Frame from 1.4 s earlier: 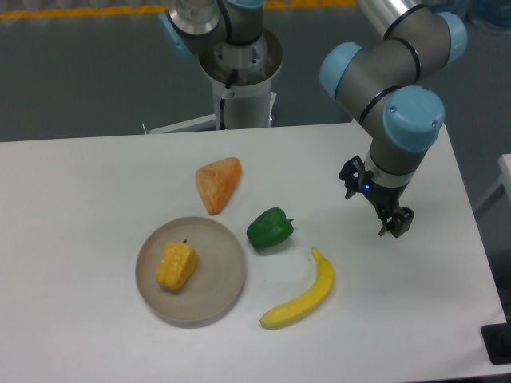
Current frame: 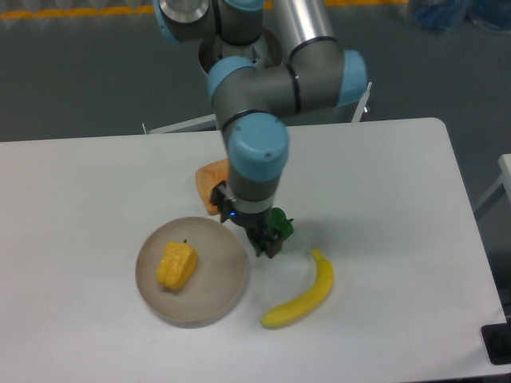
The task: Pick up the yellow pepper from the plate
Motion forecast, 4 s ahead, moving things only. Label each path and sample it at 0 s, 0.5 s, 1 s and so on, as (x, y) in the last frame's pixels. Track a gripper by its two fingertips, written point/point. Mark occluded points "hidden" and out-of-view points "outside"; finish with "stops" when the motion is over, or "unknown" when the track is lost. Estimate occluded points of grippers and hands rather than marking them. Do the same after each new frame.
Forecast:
yellow bell pepper: (176, 266) (176, 266) (176, 266) (176, 266) (176, 266) (184, 271) (236, 254) (300, 230) (350, 211)
gripper: (260, 251)/(227, 220) (215, 252)/(175, 231) (199, 263)/(159, 247) (197, 264)/(158, 248) (196, 271)/(158, 254) (182, 269)/(177, 267) (229, 257)/(229, 257) (301, 225)/(301, 225) (363, 203)/(363, 203)

